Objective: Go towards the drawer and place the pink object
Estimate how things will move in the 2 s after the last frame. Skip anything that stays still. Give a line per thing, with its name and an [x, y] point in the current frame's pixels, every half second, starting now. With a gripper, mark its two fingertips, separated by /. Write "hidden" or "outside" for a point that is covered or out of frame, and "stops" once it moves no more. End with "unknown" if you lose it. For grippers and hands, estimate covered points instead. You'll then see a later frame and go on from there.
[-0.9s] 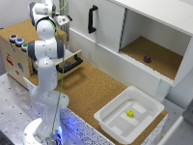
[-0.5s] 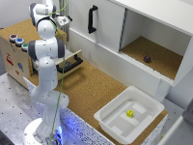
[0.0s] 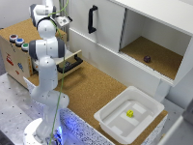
gripper: [53, 32]/[47, 36] [51, 32]/[48, 33] [53, 32]/[49, 33] [57, 41]/[53, 41] [59, 50]/[55, 51]

